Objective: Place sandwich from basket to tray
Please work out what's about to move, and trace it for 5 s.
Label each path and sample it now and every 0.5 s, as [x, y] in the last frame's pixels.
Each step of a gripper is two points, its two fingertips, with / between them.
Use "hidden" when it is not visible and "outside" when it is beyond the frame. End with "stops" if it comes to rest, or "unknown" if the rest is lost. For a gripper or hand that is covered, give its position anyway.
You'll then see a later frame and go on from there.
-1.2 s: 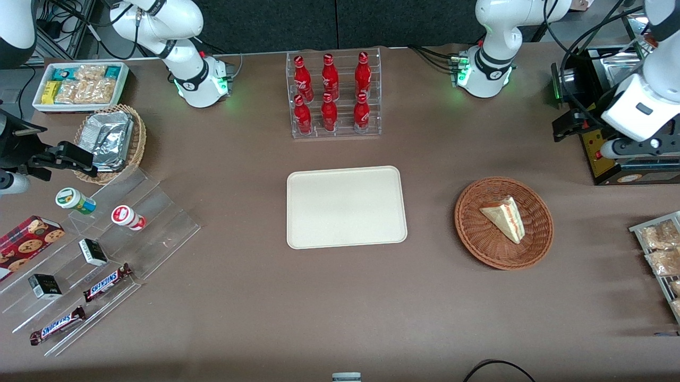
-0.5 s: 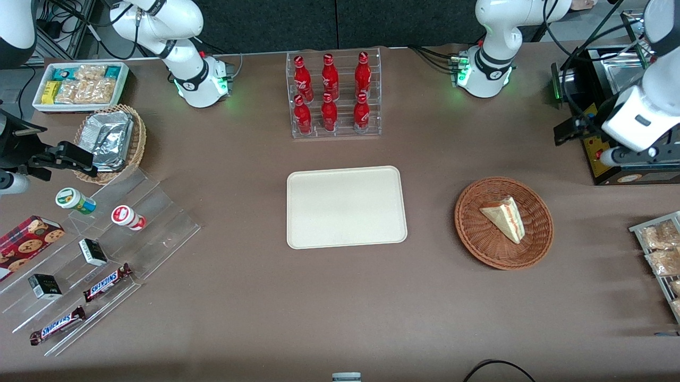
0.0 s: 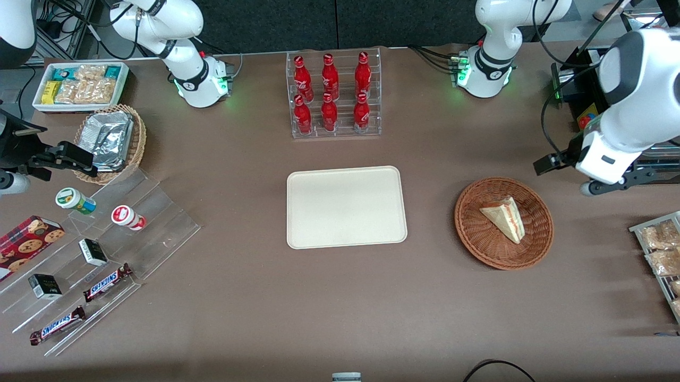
triangular sandwich: [506, 218] [506, 218] [506, 218] [506, 218] [506, 218] [507, 218] [494, 213] [445, 207] [386, 203] [351, 205] [347, 208]
gripper: [539, 172]/[574, 162] [524, 197]/[551, 182] [512, 209]/[536, 194] [498, 217]/[520, 201] [494, 219]/[514, 205] [502, 214]/[509, 208] [500, 206]/[505, 203] [442, 193]/[447, 192] [380, 189]/[386, 188] [348, 192]/[352, 192] [346, 197]/[350, 197]

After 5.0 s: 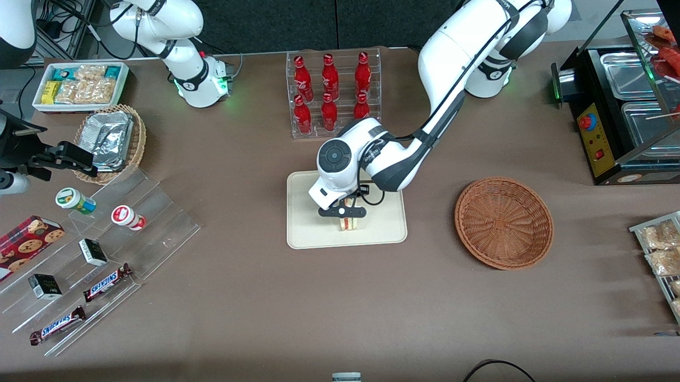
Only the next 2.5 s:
gripper: [346, 197]/[350, 197] [343, 201]/[347, 201] [343, 201]/[348, 201] [334, 200]/[355, 201] [329, 201]/[358, 199] [379, 223]/[410, 217]

